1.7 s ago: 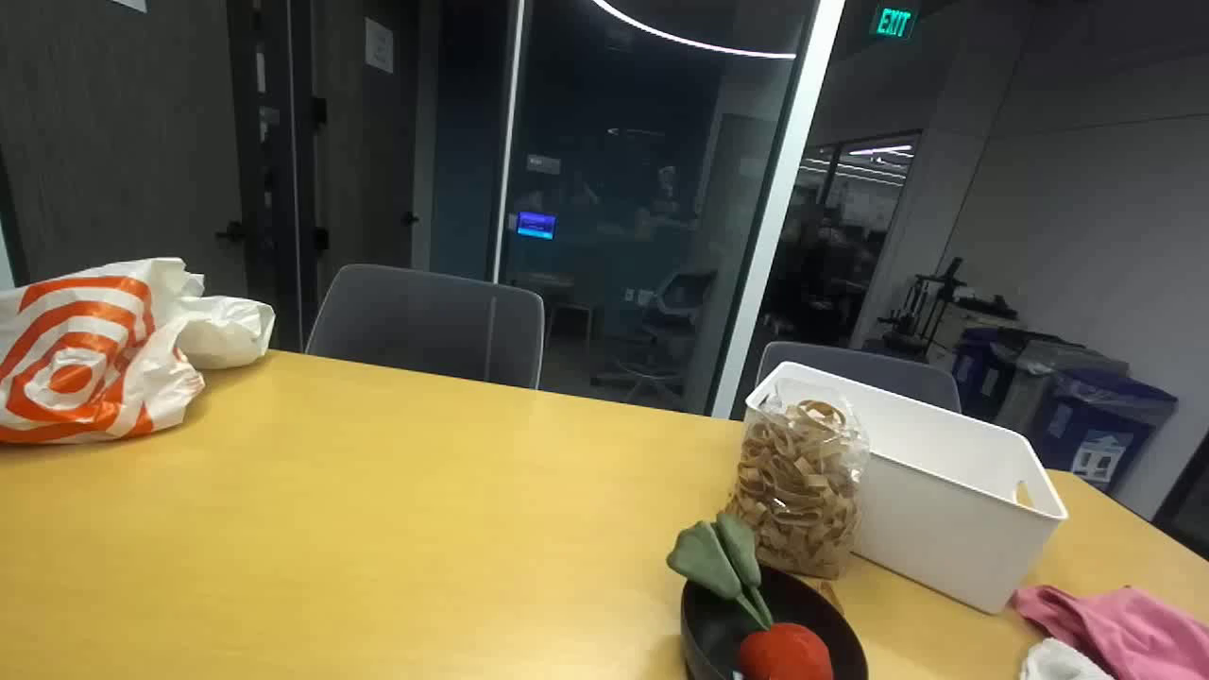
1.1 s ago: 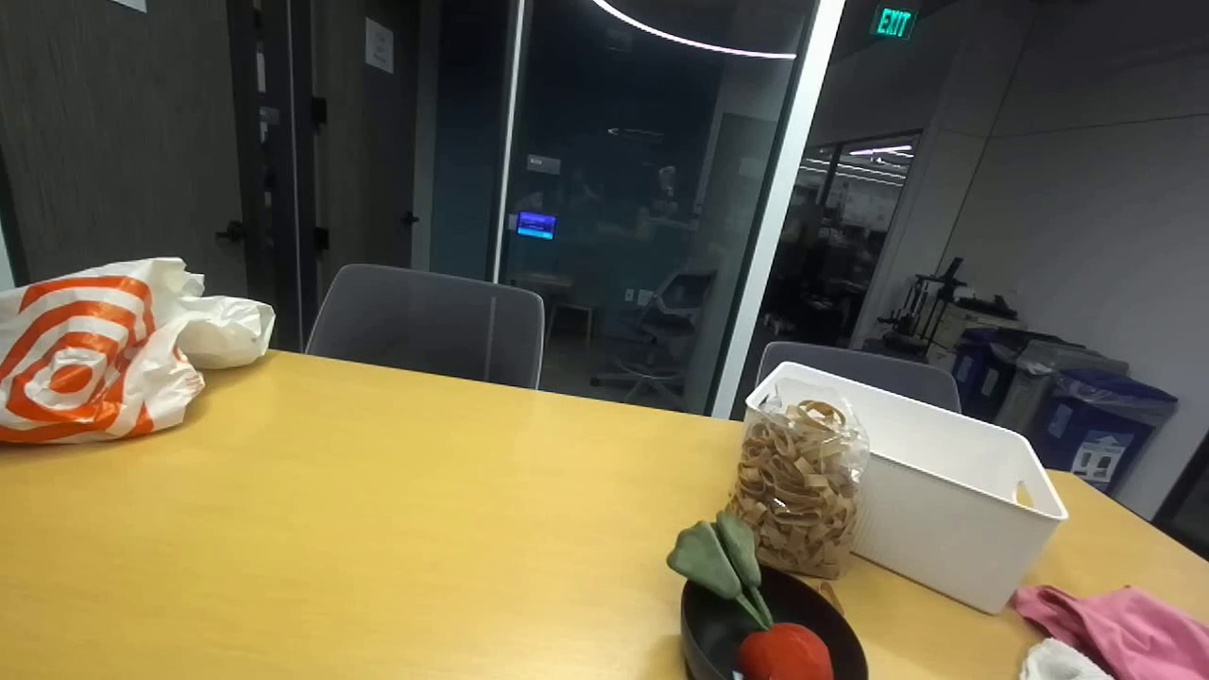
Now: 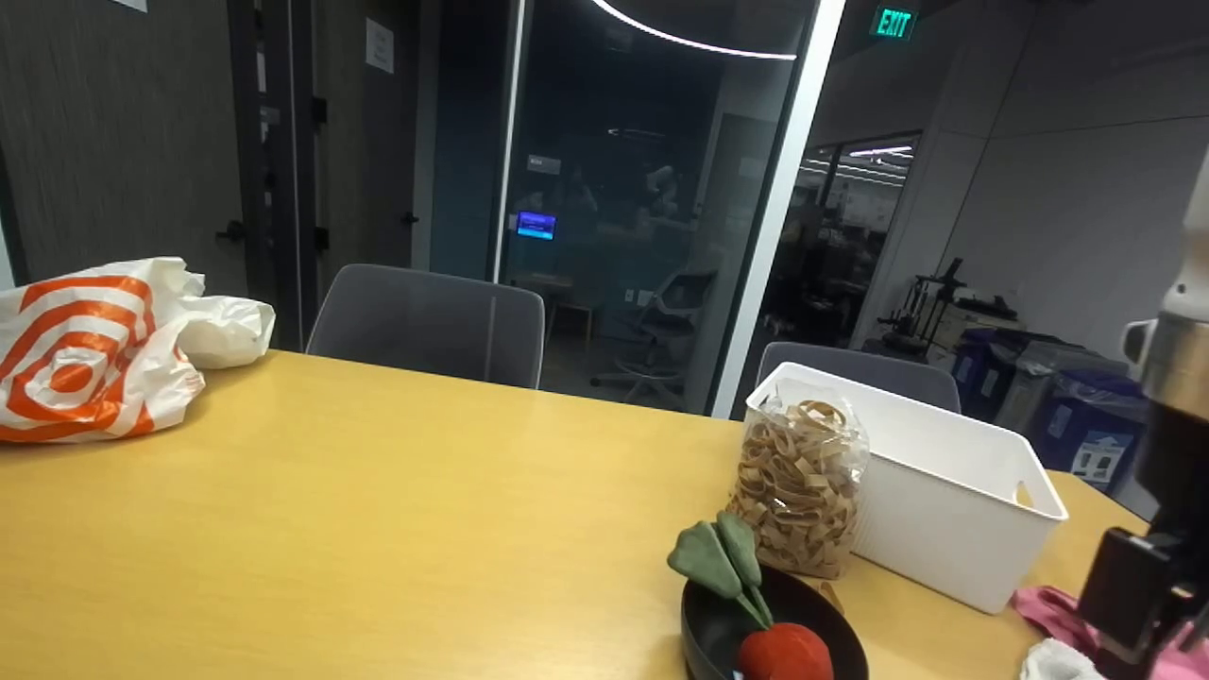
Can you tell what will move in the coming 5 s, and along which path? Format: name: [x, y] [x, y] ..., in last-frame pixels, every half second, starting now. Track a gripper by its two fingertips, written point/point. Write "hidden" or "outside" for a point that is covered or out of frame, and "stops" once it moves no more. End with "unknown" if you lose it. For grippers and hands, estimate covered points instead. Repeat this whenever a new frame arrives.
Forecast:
red plush radish with green leaves: [759, 618] [759, 618] [759, 618] [759, 618] [759, 618] [754, 619] [759, 609] [776, 584] [732, 546] [675, 553] [643, 601]
gripper: outside/[1127, 678] [972, 589]/[908, 634] [866, 564]/[807, 600] [815, 628]/[759, 674] [799, 656]/outside [783, 667]/[772, 678] [795, 652]/[790, 657] [818, 607]/[813, 611] [781, 533]/[775, 537] [688, 547]/[682, 553] [638, 581]/[621, 603]

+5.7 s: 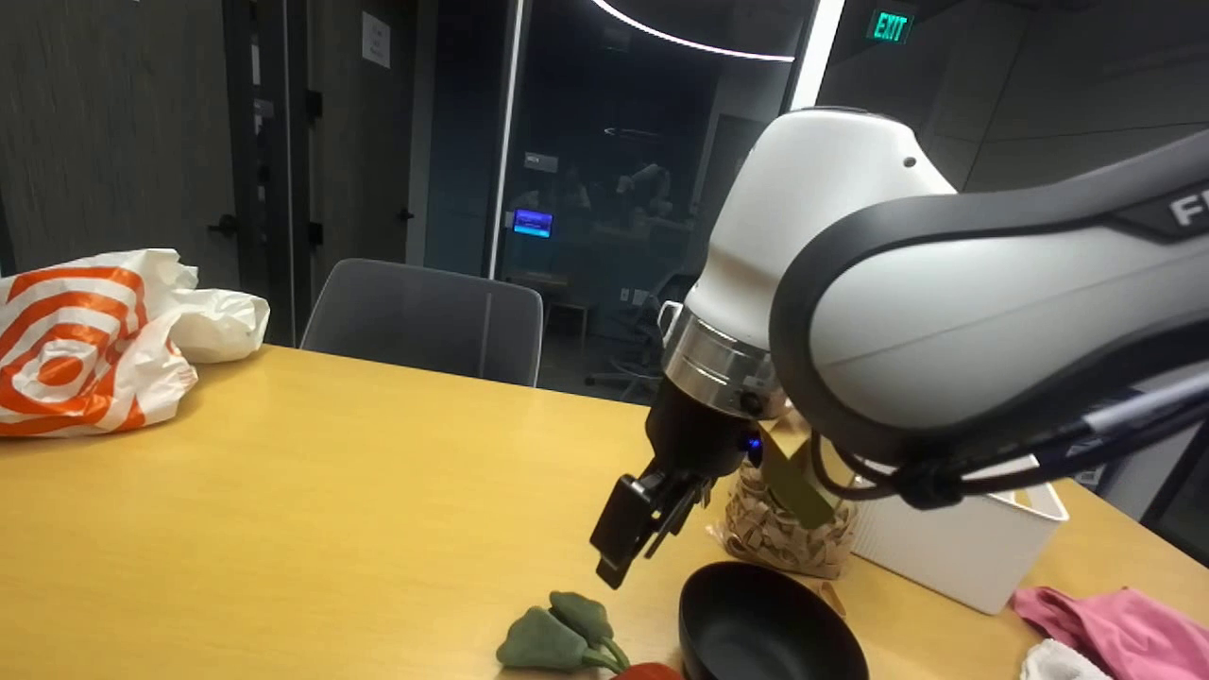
gripper: [662, 529]/[606, 579] [752, 447]/[695, 474] [749, 466]/[689, 490] [784, 416]/[718, 426] [825, 389]/[757, 388] [850, 392]/[780, 385] [836, 407]/[767, 392] [821, 425]/[755, 409] [826, 416]/[760, 398] [848, 405]/[782, 382] [862, 416]/[795, 396]

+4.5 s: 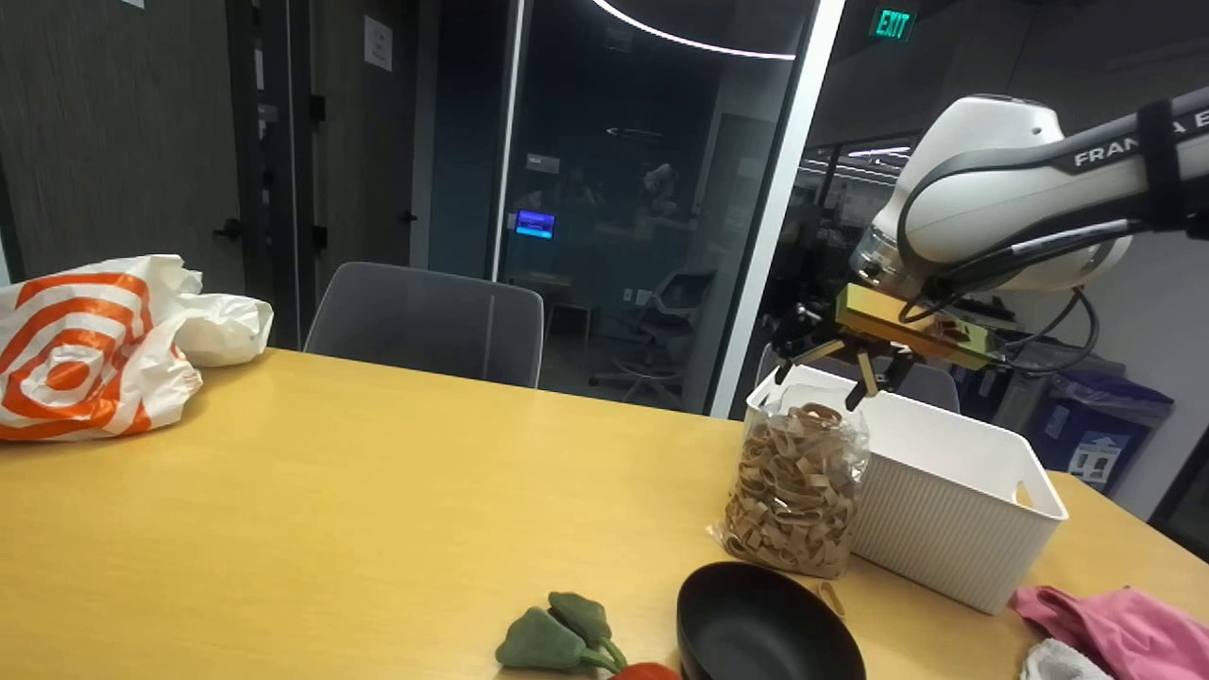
gripper: [845, 405]/[780, 382] [862, 415]/[795, 395] [856, 419]/[791, 405] [855, 413]/[794, 400] [843, 426]/[784, 419] [853, 412]/[794, 422] [861, 409]/[800, 425] [863, 397]/[800, 409] [866, 398]/[802, 409] [859, 415]/[796, 430] [844, 430]/[805, 441]

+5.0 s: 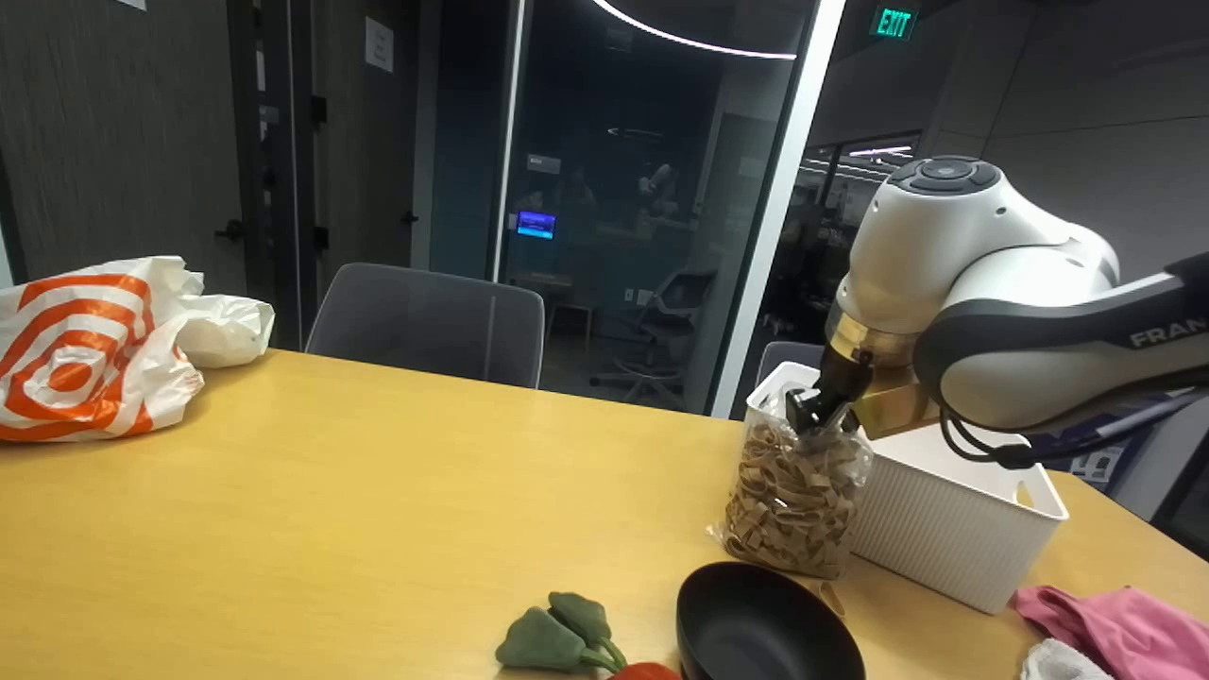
clear plastic bag of rubber bands: [797, 489] [797, 488] [793, 491] [795, 493] [800, 489] [801, 491] [803, 493] [803, 496] [803, 510] [809, 557] [812, 577]
clump of tan rubber bands: [820, 442] [821, 440] [816, 444] [823, 447] [832, 445] [831, 454] [826, 468] [826, 474] [824, 502] [828, 577] [829, 608]
clump of tan rubber bands: [807, 465] [806, 465] [803, 467] [805, 470] [808, 473] [809, 480] [810, 485] [812, 491] [815, 516] [823, 573] [826, 595]
gripper: [844, 430]/[805, 441] [832, 428]/[827, 429] [827, 429]/[819, 430] [832, 435]/[824, 435] [862, 410]/[854, 411] [857, 418]/[849, 419] [882, 415]/[846, 417] [904, 387]/[837, 392] [882, 389]/[818, 383] [870, 393]/[812, 379] [882, 441]/[830, 424]

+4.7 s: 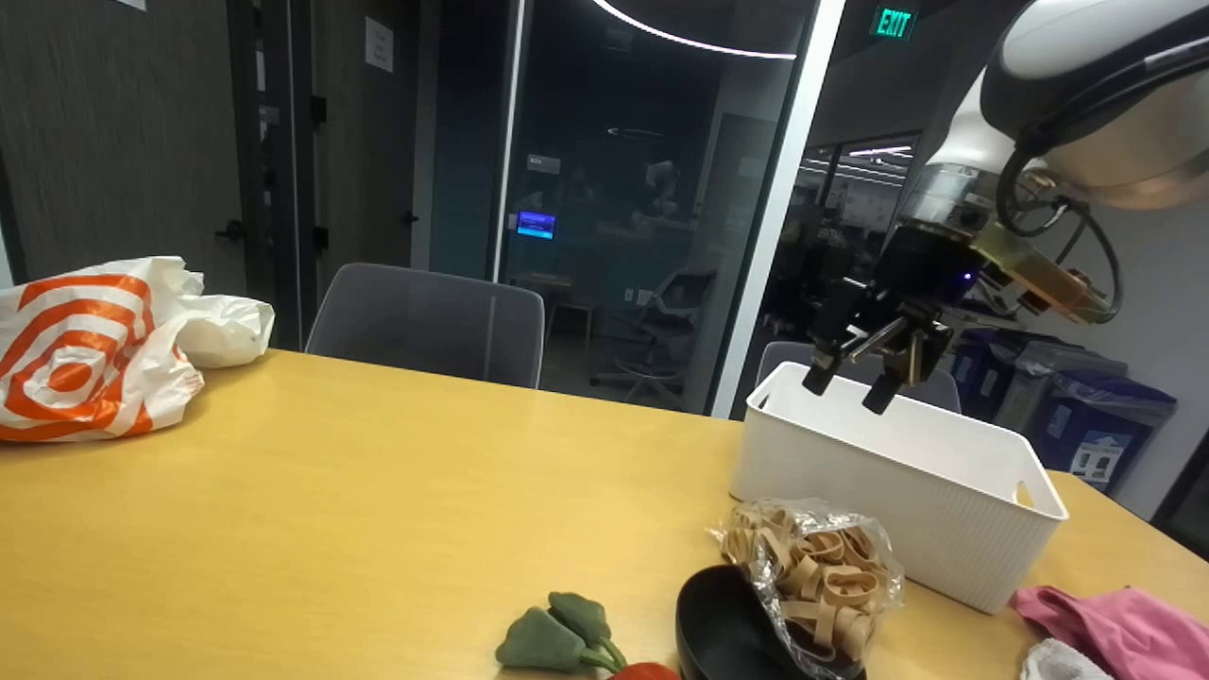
clump of tan rubber bands: [829, 606] [829, 608] [829, 610] [829, 611] [827, 614] [824, 616] [822, 620] [829, 607] [831, 598] [828, 602] [805, 621]
gripper: [871, 409]/[815, 393] [885, 456]/[835, 438] [874, 538]/[825, 532] [863, 580]/[811, 590] [858, 592]/[803, 615] [855, 575]/[804, 609] [843, 586]/[817, 603] [840, 575]/[834, 578] [840, 560]/[833, 560] [844, 566]/[839, 565] [813, 601]/[809, 603]

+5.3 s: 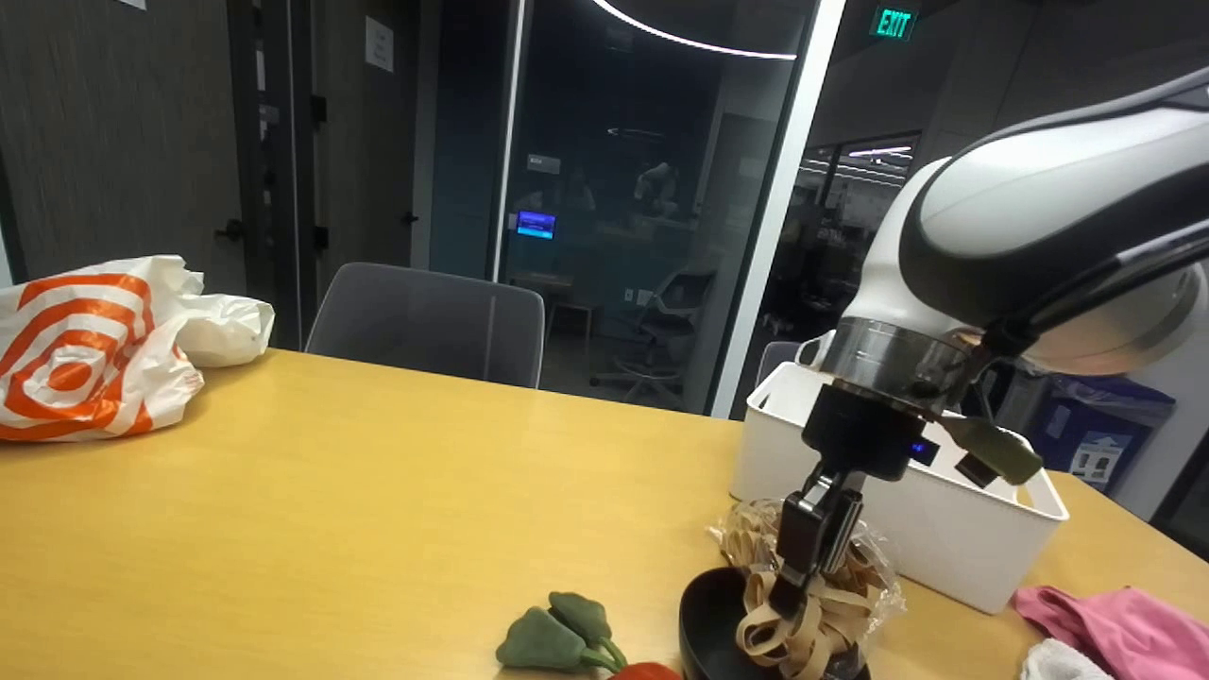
clump of tan rubber bands: [784, 637] [773, 645] [732, 657] stops
gripper: [787, 605]/[783, 608] [778, 624]/[771, 630] [788, 598]/[761, 620] [834, 585]/[799, 605] [851, 614]/[819, 638] [844, 594]/[803, 629] [853, 582]/[806, 623] [840, 598]/[817, 617] [825, 601]/[820, 603] [830, 585]/[824, 587] [836, 598]/[832, 600]

